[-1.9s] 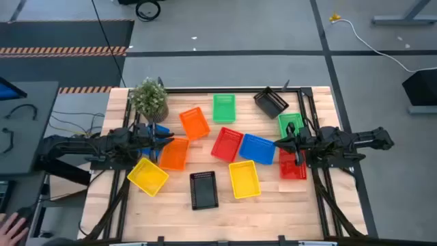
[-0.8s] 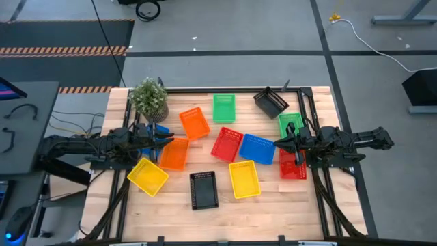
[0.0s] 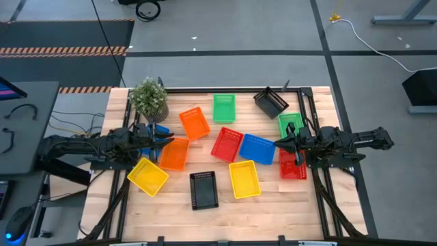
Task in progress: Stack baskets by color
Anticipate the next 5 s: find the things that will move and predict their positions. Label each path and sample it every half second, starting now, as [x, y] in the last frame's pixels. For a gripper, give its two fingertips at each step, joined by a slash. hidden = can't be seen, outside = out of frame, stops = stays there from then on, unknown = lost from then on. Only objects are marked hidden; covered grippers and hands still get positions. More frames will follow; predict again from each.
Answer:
green plastic basket: [224, 108] [224, 108] [224, 108] [224, 108] [224, 108] [224, 108] [224, 108] [224, 108] [227, 108] [234, 107] [235, 105]
robot's right gripper: [273, 144]/[273, 143] [273, 144]/[273, 143] [273, 143]/[273, 142] [280, 130]/[280, 129] [256, 137]/[256, 136] [227, 116]/[227, 115] [214, 120]/[214, 116] [218, 124]/[218, 119] [223, 123]/[223, 123] [231, 121]/[231, 121] [232, 118]/[232, 118]

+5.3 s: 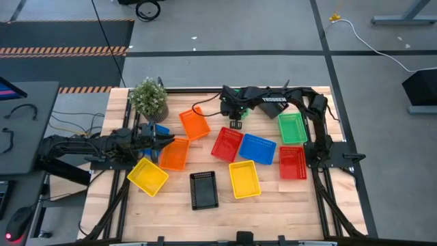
orange plastic basket: [195, 124] [195, 124] [195, 124] [194, 123] [201, 112] [211, 98] [214, 102] stops
robot's right gripper: [231, 117]/[231, 114] [217, 122]/[217, 117] [197, 139]/[196, 134] [199, 138]/[198, 134] [200, 124]/[200, 124] [209, 109]/[209, 109] [214, 115]/[214, 114] [217, 114]/[218, 110] [231, 121]/[231, 116] [233, 117]/[233, 113] [237, 113]/[237, 109]

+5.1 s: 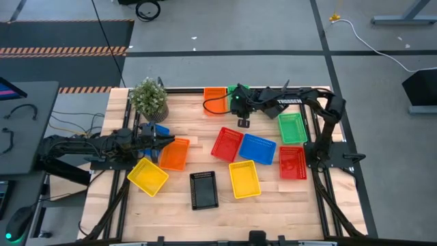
green plastic basket: [238, 100] [233, 101] [230, 102] [226, 102] [221, 102] stops
orange plastic basket: [215, 101] [210, 102] [208, 102] [204, 102] [199, 102] stops
black plastic basket: [271, 103] [271, 103] [271, 103] [271, 103] [271, 103] [271, 103] [271, 103] [269, 102] [265, 102] [262, 101] [247, 104]
robot's right gripper: [238, 114]/[238, 109] [234, 114]/[234, 113] [228, 116]/[228, 115] [223, 116]/[223, 116] [220, 116]/[220, 115] [221, 113]/[221, 108] [261, 114]/[261, 109] [274, 120]/[273, 114] [273, 119]/[273, 115] [245, 113]/[245, 112] [236, 115]/[237, 114]

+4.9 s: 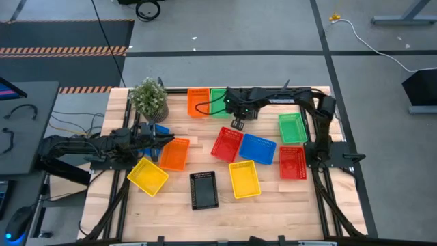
blue plastic basket: [257, 149] [257, 149] [257, 149] [257, 149] [257, 149] [257, 149] [257, 149] [257, 149] [257, 146] [263, 125] [269, 98]
robot's right gripper: [237, 115]/[238, 115] [234, 115]/[235, 112] [238, 118]/[239, 113] [262, 135]/[263, 130] [261, 154]/[262, 150] [237, 158]/[235, 153] [268, 163]/[266, 159] [274, 163]/[269, 157] [265, 161]/[265, 160] [262, 140]/[262, 140] [267, 112]/[267, 112]

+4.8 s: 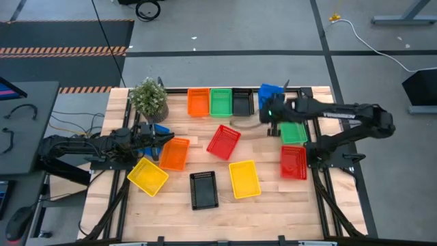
green plastic basket: [221, 103] [221, 103] [221, 103] [220, 103] [217, 103] [217, 103] [216, 103] [212, 103] [211, 103] stops
orange plastic basket: [199, 102] [199, 102] [199, 102] [198, 102] [195, 103] [195, 103] [195, 103] [191, 102] [189, 102] stops
black plastic basket: [243, 102] [243, 102] [243, 102] [242, 102] [238, 101] [238, 101] [238, 101] [234, 102] stops
blue plastic basket: [270, 98] [267, 98] [264, 97] [263, 101] [259, 98] [259, 99] [259, 100] [254, 102] stops
robot's right gripper: [267, 115]/[267, 114] [262, 113]/[262, 112] [259, 111]/[259, 110] [260, 115]/[260, 114] [256, 112]/[255, 111] [254, 113]/[254, 109] [274, 99]/[274, 98] [268, 107]/[268, 107] [264, 107]/[265, 106] [271, 103]/[271, 103] [223, 150]/[223, 149]

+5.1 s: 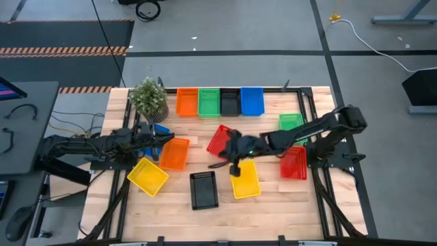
red plastic basket: [224, 142] [224, 142] [223, 142] [223, 139] [242, 129] [277, 102] [276, 99] stops
robot's right gripper: [218, 155]/[218, 153] [215, 159]/[216, 153] [217, 157]/[219, 152] [221, 158]/[221, 157] [248, 141]/[248, 140] [278, 115]/[278, 115] [278, 107]/[278, 106] [275, 110]/[275, 110] [275, 110]/[274, 108] [276, 109]/[276, 105] [269, 109]/[272, 107]

